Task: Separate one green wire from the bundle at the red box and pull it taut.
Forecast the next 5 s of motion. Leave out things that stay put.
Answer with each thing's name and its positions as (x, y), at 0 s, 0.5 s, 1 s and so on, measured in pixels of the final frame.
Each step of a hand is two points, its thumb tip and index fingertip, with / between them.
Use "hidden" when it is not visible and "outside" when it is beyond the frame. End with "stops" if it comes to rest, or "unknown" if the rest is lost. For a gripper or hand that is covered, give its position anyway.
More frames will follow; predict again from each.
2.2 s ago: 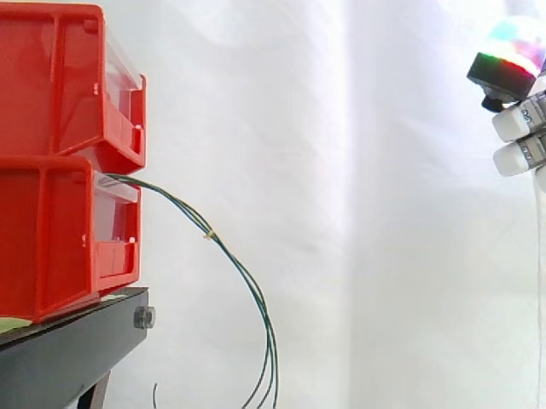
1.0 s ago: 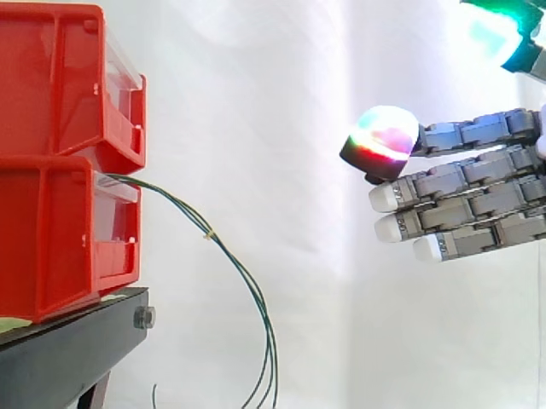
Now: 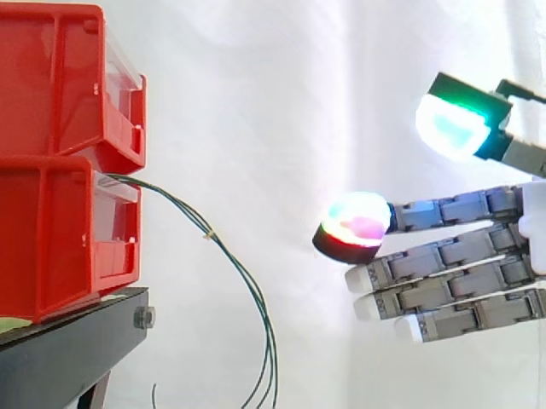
single green wire: (241, 266) (241, 266) (241, 266) (241, 266) (241, 266) (243, 265) (245, 263) (247, 260) (245, 263) (246, 262) (251, 258)
green wire bundle: (236, 266) (236, 266) (236, 266) (237, 266) (239, 266) (240, 265) (242, 263) (244, 261) (241, 263) (242, 262) (246, 259)
five-fingered robot hand: (429, 125)/(339, 213) (352, 181)/(262, 261) (274, 236)/(184, 310) (252, 240)/(163, 314) (244, 228)/(161, 303) (236, 214)/(163, 291) (236, 209)/(174, 275) (237, 206)/(188, 258) (239, 208)/(195, 254) (236, 209)/(193, 252) (230, 222)/(189, 245)

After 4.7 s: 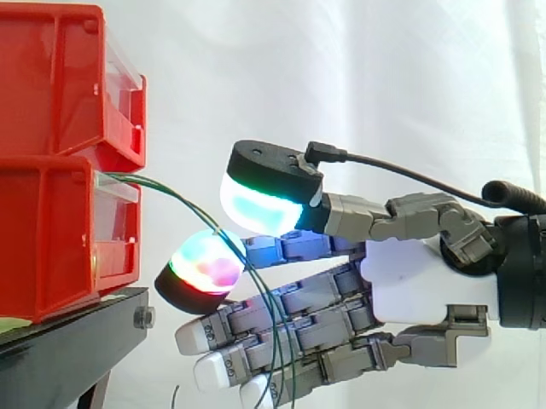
single green wire: (248, 260) (253, 257) (254, 257) (258, 252) (259, 252) (257, 253) (255, 252) (253, 256) (263, 254) (273, 252) (287, 241)
green wire bundle: (244, 261) (247, 257) (247, 257) (247, 252) (251, 252) (251, 252) (250, 251) (249, 256) (258, 255) (266, 254) (279, 242)
five-fingered robot hand: (234, 209)/(191, 250) (228, 230)/(188, 241) (233, 237)/(193, 244) (235, 234)/(198, 238) (237, 230)/(198, 234) (234, 221)/(196, 232) (231, 208)/(196, 234) (235, 196)/(200, 245) (235, 199)/(200, 247) (235, 202)/(199, 248) (256, 194)/(225, 243)

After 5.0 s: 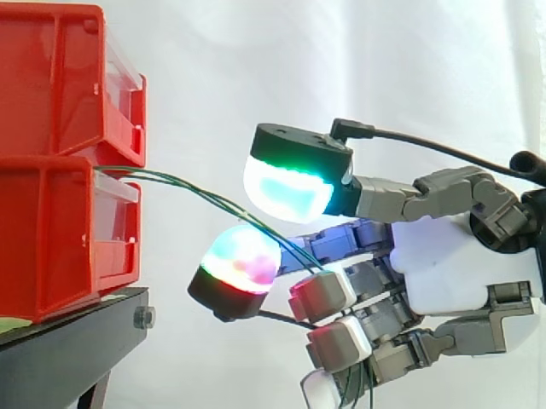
single green wire: (287, 241) (307, 210) (317, 210) (321, 213) (335, 226) (320, 212) (317, 211) (315, 216) (313, 221) (318, 221) (320, 219)
green wire bundle: (279, 242) (311, 216) (318, 216) (322, 220) (327, 223) (321, 217) (316, 213) (314, 218) (313, 224) (312, 222) (313, 218)
five-fingered robot hand: (256, 194)/(225, 243) (265, 171)/(241, 204) (265, 170)/(241, 204) (265, 173)/(242, 204) (273, 186)/(243, 204) (267, 172)/(243, 202) (263, 145)/(240, 201) (268, 165)/(241, 203) (274, 185)/(243, 204) (266, 165)/(243, 204) (266, 168)/(243, 205)

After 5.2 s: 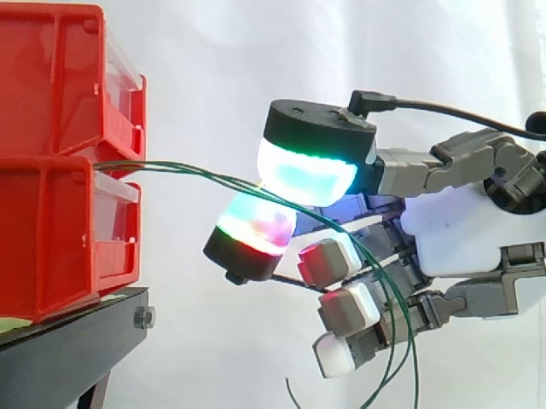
single green wire: (320, 217) (316, 211) (315, 210) (317, 213) (322, 218) (327, 224) (344, 232) (329, 212) (328, 219) (332, 220) (336, 200)
green wire bundle: (314, 217) (317, 217) (324, 219) (315, 214) (315, 216) (317, 219) (321, 223) (322, 215) (319, 221) (325, 221) (334, 204)
five-fingered robot hand: (270, 178)/(243, 205) (264, 173)/(245, 201) (261, 151)/(245, 199) (263, 170)/(245, 202) (266, 177)/(244, 200) (270, 180)/(243, 198) (272, 181)/(239, 200) (271, 145)/(240, 203) (274, 186)/(243, 212) (275, 184)/(243, 206) (270, 141)/(248, 185)

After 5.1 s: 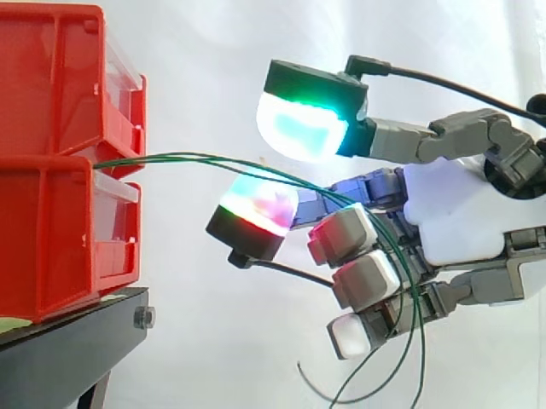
single green wire: (337, 196) (342, 196) (345, 198) (338, 201) (350, 218) (343, 213) (336, 207) (336, 204) (340, 202) (337, 203) (351, 210)
green wire bundle: (335, 200) (338, 202) (338, 203) (337, 206) (335, 213) (334, 212) (332, 211) (332, 210) (333, 210) (332, 210) (299, 225)
five-fingered robot hand: (269, 132)/(249, 181) (272, 156)/(260, 183) (274, 155)/(260, 184) (275, 147)/(260, 186) (279, 173)/(261, 188) (276, 169)/(261, 188) (274, 166)/(260, 188) (274, 162)/(263, 187) (275, 158)/(266, 185) (275, 162)/(267, 187) (277, 158)/(267, 182)

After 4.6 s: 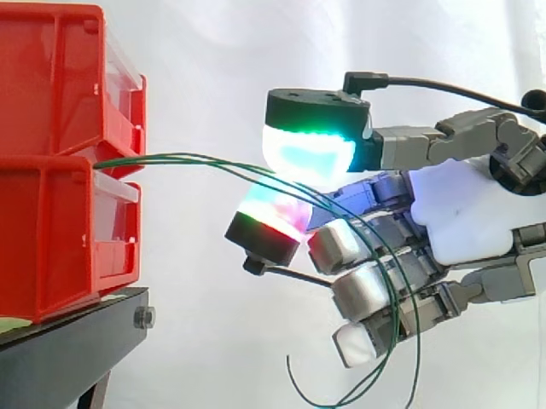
single green wire: (338, 204) (354, 212) (339, 231) (323, 250) (315, 257) (317, 251) stops
green wire bundle: (332, 210) (291, 228) (275, 233) (259, 237) (250, 238) stops
five-fingered robot hand: (275, 162)/(267, 187) (277, 158)/(267, 181) (305, 201)/(291, 224) (332, 243)/(316, 268) (351, 265)/(332, 290) (353, 259)/(334, 283) stops

